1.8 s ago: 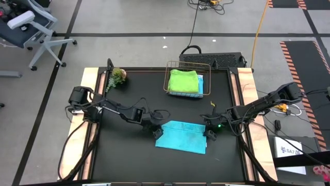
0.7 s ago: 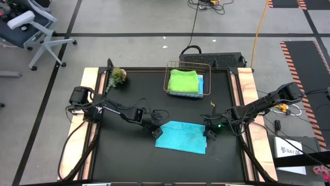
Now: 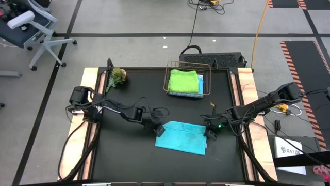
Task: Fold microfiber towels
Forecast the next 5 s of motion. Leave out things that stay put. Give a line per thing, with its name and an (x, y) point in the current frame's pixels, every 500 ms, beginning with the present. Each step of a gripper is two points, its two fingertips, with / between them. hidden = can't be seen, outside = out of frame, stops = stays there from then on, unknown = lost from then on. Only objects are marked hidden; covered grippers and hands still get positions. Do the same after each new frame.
turquoise microfiber towel: (181, 137) (181, 135) (181, 133) (181, 131) (181, 130) (181, 130) (181, 130) (181, 130) (180, 132) stops
left gripper: (163, 126)/(163, 125) (163, 123)/(163, 121) (162, 120)/(162, 118) (161, 118)/(162, 115) (162, 120)/(163, 113) (164, 124)/(165, 116) (164, 129)/(164, 125) (162, 134)/(163, 132) (159, 138)/(160, 135) (157, 140)/(158, 138) (158, 140)/(159, 138)
right gripper: (204, 135)/(204, 133) (204, 132)/(204, 130) (205, 129)/(205, 127) (205, 127)/(205, 125) (204, 128)/(203, 124) (197, 130)/(197, 128) (196, 135)/(196, 133) (196, 139)/(195, 138) (196, 138)/(196, 136) (196, 137)/(196, 133) (199, 130)/(200, 121)

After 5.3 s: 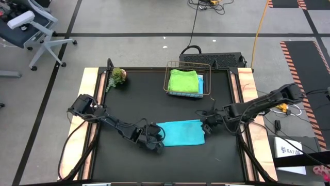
turquoise microfiber towel: (179, 133) (179, 133) (179, 133) (180, 134) (181, 134) (181, 134) (181, 134) (181, 133) (180, 132) (181, 128) (180, 125)
left gripper: (158, 140)/(159, 138) (159, 139)/(160, 137) (159, 139)/(160, 137) (159, 139)/(160, 137) (159, 139)/(160, 137) (159, 139)/(160, 137) (160, 139)/(161, 136) (160, 138)/(161, 136) (161, 140)/(165, 134) stops
right gripper: (202, 128)/(200, 120) (198, 126)/(197, 119) (198, 124)/(197, 122) (199, 124)/(199, 122) (201, 125)/(200, 123) (201, 125)/(200, 123) (200, 126)/(200, 123) (198, 125)/(197, 123) (197, 122)/(196, 120) (198, 116)/(197, 114) (191, 114)/(191, 113)

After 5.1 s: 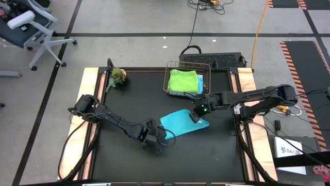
turquoise microfiber towel: (180, 124) (170, 123) (161, 128) (158, 132) (156, 137) (156, 140) (160, 140) (163, 144) (164, 145) (164, 145) (168, 146)
left gripper: (160, 144)/(166, 133) (157, 144)/(164, 133) (149, 145)/(157, 134) (142, 150)/(149, 140) (141, 152)/(148, 141) (141, 151)/(148, 139) (147, 144)/(153, 133) (151, 140)/(153, 136) (152, 140)/(153, 137) (152, 140)/(153, 137) (154, 142)/(156, 137)
right gripper: (190, 114)/(189, 113) (174, 113)/(174, 111) (158, 120)/(157, 118) (154, 134)/(153, 132) (154, 141)/(153, 140) (155, 145)/(154, 143) (164, 144)/(161, 134) (167, 144)/(163, 132) (167, 145)/(163, 132) (168, 150)/(164, 136) (174, 152)/(169, 138)

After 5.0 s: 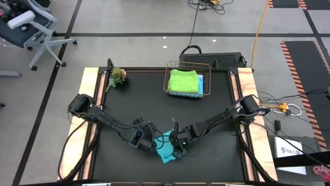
turquoise microfiber towel: (168, 146) (171, 147) (171, 147) (171, 147) (171, 146) (174, 139) (179, 141) (182, 143) (182, 142) stops
left gripper: (154, 142)/(156, 137) (162, 139)/(164, 132) (163, 138)/(165, 133) (164, 137)/(166, 134) (166, 135)/(167, 134) (168, 132)/(169, 130) (171, 135)/(172, 133) (173, 137)/(174, 135) stops
right gripper: (174, 152)/(169, 138) (181, 147)/(177, 133) (184, 150)/(181, 135) (187, 152)/(184, 137) (190, 154)/(188, 139) (194, 151)/(190, 136) (194, 149)/(193, 136) (192, 146)/(194, 136) (190, 143)/(193, 136) (190, 141)/(191, 136) (189, 138)/(189, 136)

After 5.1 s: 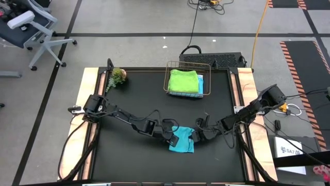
turquoise microfiber towel: (182, 139) (181, 128) (180, 116) (181, 105) (185, 95) (189, 84) (190, 79) (190, 80) stops
left gripper: (174, 136)/(175, 135) (173, 126)/(173, 124) (171, 115)/(171, 113) (172, 104)/(172, 102) (176, 91)/(176, 90) (180, 79)/(179, 77) (180, 73)/(180, 72) (179, 74)/(178, 72) (180, 77)/(178, 73) (174, 85)/(173, 79) (160, 100)/(160, 96)
right gripper: (189, 138)/(189, 136) (188, 127)/(188, 126) (188, 117)/(188, 115) (189, 106)/(189, 105) (192, 96)/(192, 94) (196, 85)/(196, 83) (198, 80)/(198, 78) (198, 79)/(198, 76) (198, 80)/(198, 75) (199, 86)/(200, 78) (203, 95)/(203, 91)

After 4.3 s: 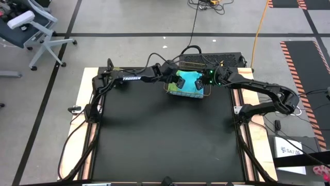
left gripper: (180, 79)/(178, 73) (166, 94)/(165, 89) (152, 110)/(153, 106) (141, 117)/(142, 114) (137, 117)/(137, 115) stops
right gripper: (198, 82)/(199, 73) (202, 91)/(202, 86) (205, 101)/(205, 98) (205, 108)/(205, 106) (202, 107)/(202, 106) stops

